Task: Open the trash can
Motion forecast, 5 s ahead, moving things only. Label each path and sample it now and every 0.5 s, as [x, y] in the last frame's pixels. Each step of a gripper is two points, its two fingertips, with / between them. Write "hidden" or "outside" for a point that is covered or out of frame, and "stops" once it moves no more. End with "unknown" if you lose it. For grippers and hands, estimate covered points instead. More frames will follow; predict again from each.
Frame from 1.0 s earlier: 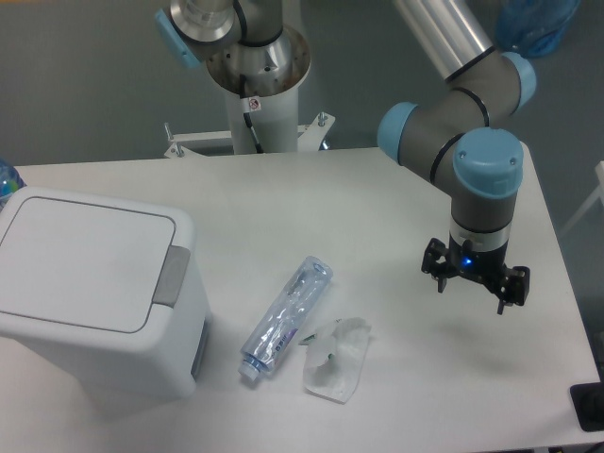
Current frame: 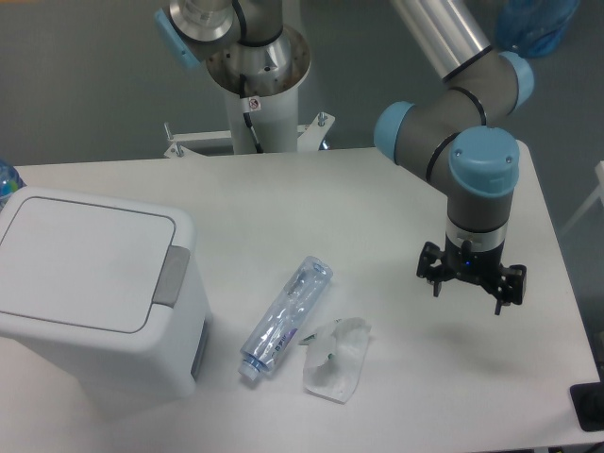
gripper: [500, 309]/[443, 291] [468, 324]/[410, 320] [433, 328]/[368, 322] [386, 311]/[314, 299] [315, 299]/[239, 281] [260, 298]/[186, 279] [252, 301]/[182, 282] [252, 304]/[183, 287] [251, 306]/[182, 290] [269, 309]/[198, 292] [388, 328]/[319, 316]

